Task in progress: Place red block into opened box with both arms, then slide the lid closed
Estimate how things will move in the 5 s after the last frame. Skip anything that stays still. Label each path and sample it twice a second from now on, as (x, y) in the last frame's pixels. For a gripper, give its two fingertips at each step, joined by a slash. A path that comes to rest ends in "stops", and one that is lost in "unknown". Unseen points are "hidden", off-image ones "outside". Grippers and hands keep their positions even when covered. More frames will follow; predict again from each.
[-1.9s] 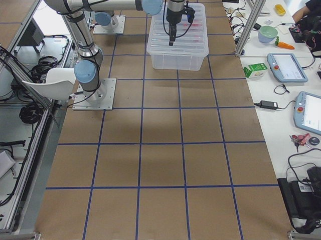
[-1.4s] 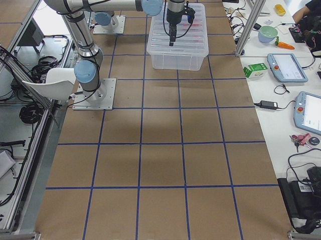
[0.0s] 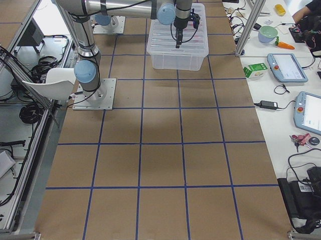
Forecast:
clear plastic box lid: (178, 28) (178, 28) (178, 29) (178, 29) (179, 31) (179, 35) (179, 39) (179, 43) (179, 45) (179, 47) (179, 48)
robot's right gripper: (177, 38)/(177, 48) (177, 42)/(178, 52) (180, 51)/(180, 60) (180, 53)/(181, 62) (182, 56)/(182, 66) (184, 61)/(185, 71) (185, 67)/(187, 77) (185, 72)/(188, 83) (185, 74)/(188, 85) stops

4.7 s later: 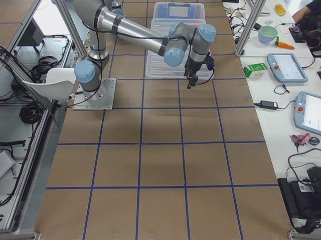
robot's left gripper: outside outside/(171, 1) (174, 4)/(173, 7) (175, 7)/(175, 10) (175, 10)/(175, 12) (175, 8)/(175, 9) outside outside (175, 12)/(175, 14) (172, 19)/(172, 21) (172, 23)/(172, 25)
robot's right gripper: (185, 77)/(188, 88) (186, 72)/(188, 83) (180, 59)/(182, 70) (178, 60)/(181, 71) (181, 66)/(183, 77) (181, 67)/(183, 79) (181, 68)/(183, 79) stops

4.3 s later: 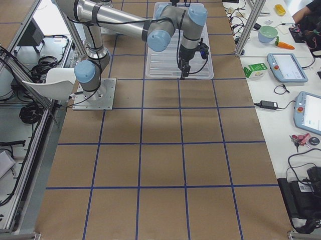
clear plastic box lid: (179, 48) (179, 48) (179, 48) (179, 48) (179, 48) (179, 48) (179, 48) (179, 48) (179, 47) (179, 42) (179, 36)
robot's left gripper: (172, 17)/(172, 19) (172, 22)/(172, 24) (171, 25)/(171, 27) (171, 24)/(172, 28) (175, 10)/(175, 16) outside outside outside stops
robot's right gripper: (180, 68)/(182, 80) (179, 69)/(181, 80) (179, 69)/(181, 80) (179, 69)/(181, 80) (179, 69)/(181, 81) (180, 73)/(183, 85) (182, 82)/(184, 94) (182, 82)/(183, 94) (182, 79)/(184, 91) (184, 75)/(185, 86) (184, 68)/(184, 79)

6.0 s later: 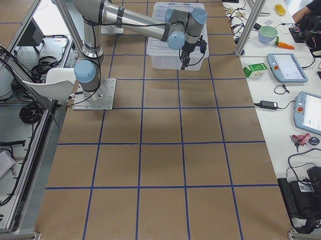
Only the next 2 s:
robot's right gripper: (182, 59)/(182, 69) (181, 58)/(182, 67) (182, 56)/(183, 66) (178, 46)/(179, 56) (172, 38)/(172, 48)

